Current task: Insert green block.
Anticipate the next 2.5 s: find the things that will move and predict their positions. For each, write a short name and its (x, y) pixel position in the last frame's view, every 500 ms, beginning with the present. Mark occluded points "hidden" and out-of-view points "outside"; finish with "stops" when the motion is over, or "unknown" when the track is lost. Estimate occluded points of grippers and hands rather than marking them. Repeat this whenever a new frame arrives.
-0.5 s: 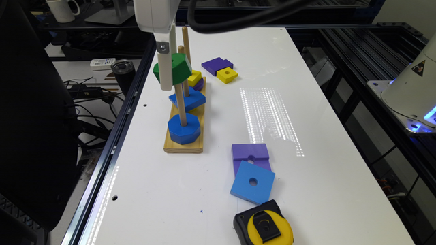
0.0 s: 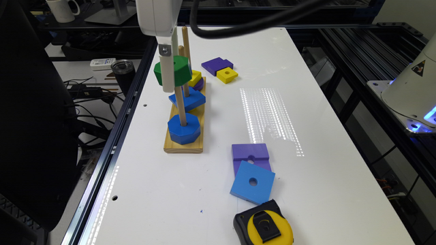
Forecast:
green octagonal block: (173, 71) (175, 79) (175, 82) (180, 107) (183, 118) (183, 118)
gripper: (176, 64) (179, 72) (179, 75) stops

